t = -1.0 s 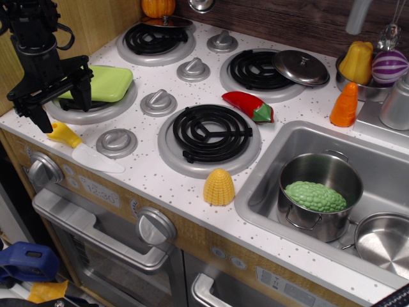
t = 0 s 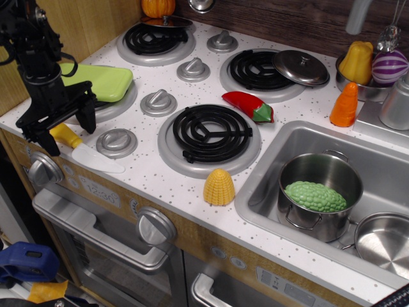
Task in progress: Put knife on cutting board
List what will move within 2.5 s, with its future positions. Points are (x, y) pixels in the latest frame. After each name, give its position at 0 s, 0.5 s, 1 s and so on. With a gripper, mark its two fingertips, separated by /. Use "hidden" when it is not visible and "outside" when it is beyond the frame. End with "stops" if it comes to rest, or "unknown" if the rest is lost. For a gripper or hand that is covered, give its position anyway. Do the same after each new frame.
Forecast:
toy knife with yellow handle: (86, 150) (76, 156) (75, 153) (70, 111) (75, 90) (82, 88)
black robot gripper: (56, 155)/(91, 132) (55, 154)/(76, 139) (57, 149)/(76, 138) (53, 104)/(73, 95) (62, 81)/(84, 71) (73, 77)/(100, 63)

